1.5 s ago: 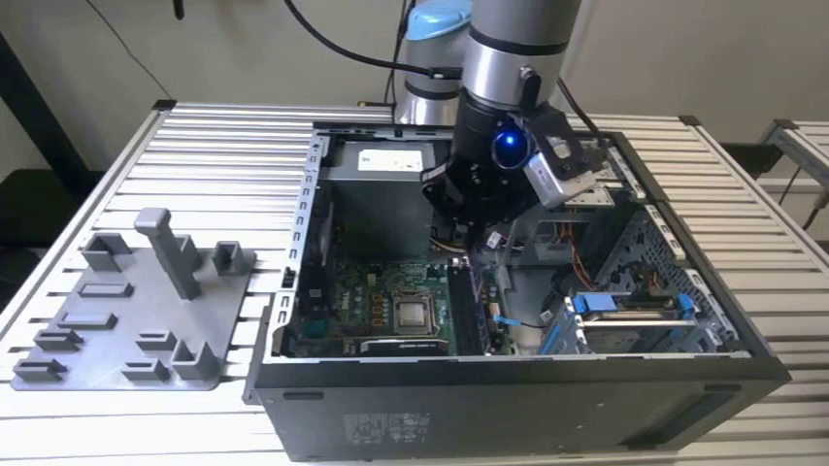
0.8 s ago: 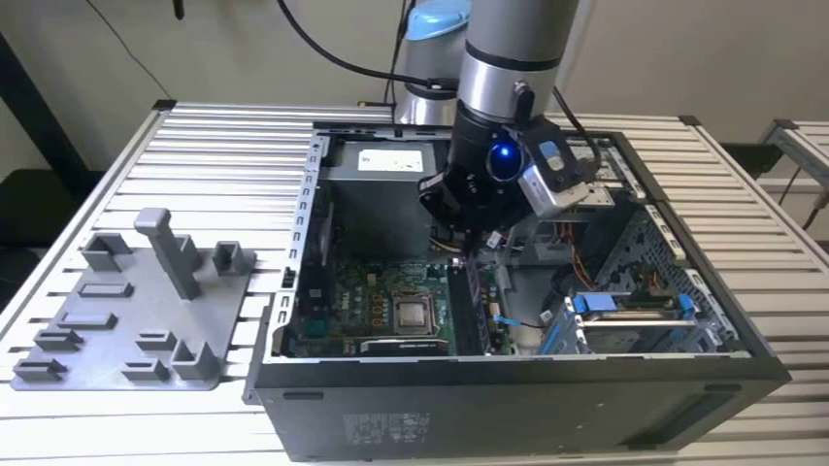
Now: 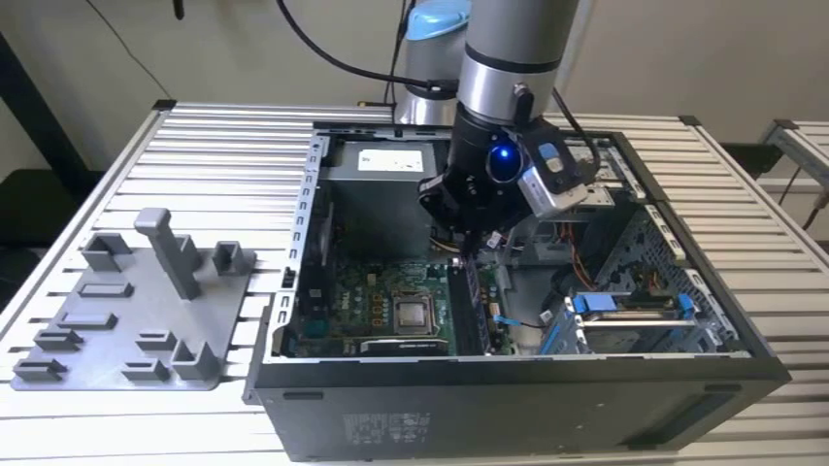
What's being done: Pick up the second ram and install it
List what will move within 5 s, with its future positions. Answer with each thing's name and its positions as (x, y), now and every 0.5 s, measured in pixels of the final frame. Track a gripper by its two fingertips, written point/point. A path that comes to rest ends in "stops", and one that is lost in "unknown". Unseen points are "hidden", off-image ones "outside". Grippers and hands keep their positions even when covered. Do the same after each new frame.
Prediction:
RAM stick: (471, 267) (470, 270) (469, 274) (468, 279) (467, 283) (465, 288) (464, 293) (464, 295) (464, 298) stops
gripper: (471, 251)/(468, 251) (470, 255)/(467, 255) (469, 259)/(466, 260) (467, 264)/(464, 264) (466, 270)/(463, 270) (465, 276)/(462, 276) (465, 285)/(462, 285) (465, 290)/(462, 290) (465, 293)/(462, 293) stops

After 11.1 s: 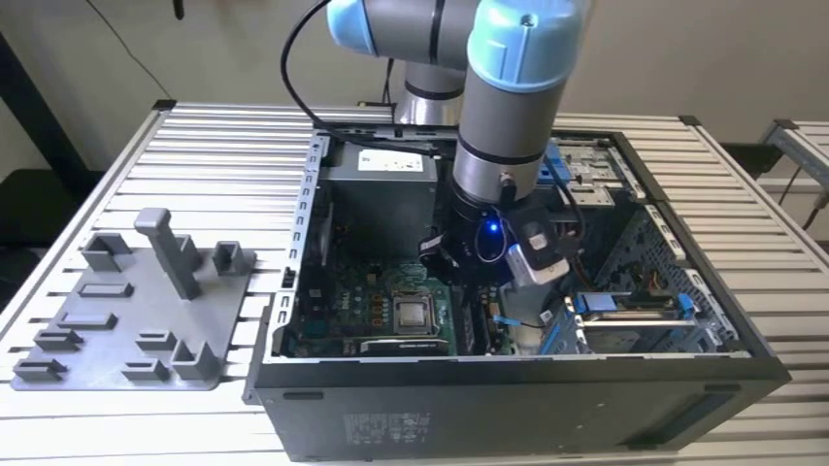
gripper: (471, 300)/(468, 300) (470, 301)/(467, 301) (470, 301)/(467, 301) (471, 301)/(467, 301) (475, 295)/(465, 294) (477, 283)/(467, 283) (479, 279)/(468, 279) stops

